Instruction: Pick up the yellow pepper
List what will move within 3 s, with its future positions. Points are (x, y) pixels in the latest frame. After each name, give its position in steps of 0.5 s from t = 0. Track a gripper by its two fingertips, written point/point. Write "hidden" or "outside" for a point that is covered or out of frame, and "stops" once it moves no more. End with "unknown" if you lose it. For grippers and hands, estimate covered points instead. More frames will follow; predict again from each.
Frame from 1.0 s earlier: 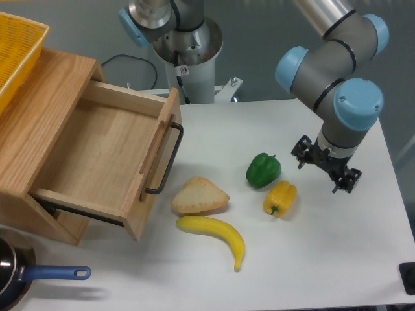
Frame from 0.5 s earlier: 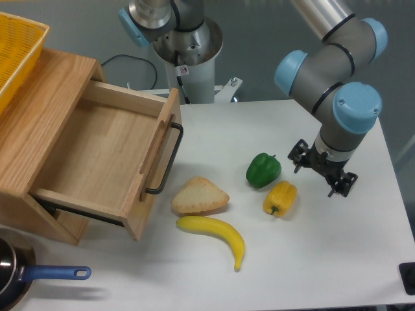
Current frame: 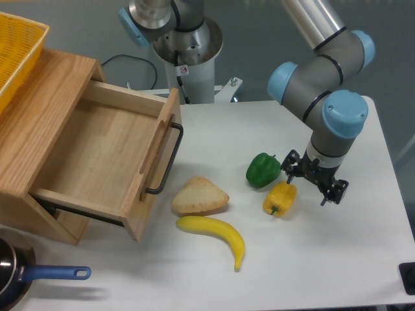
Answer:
yellow bell pepper: (280, 198) (280, 198) (280, 198) (280, 198) (286, 199) (294, 199) (313, 199)
gripper: (323, 202)/(291, 182) (313, 205)/(282, 186) (304, 207)/(273, 190) (295, 208)/(266, 191) (287, 206)/(269, 195) (298, 208)/(283, 200) (322, 204)/(307, 195)

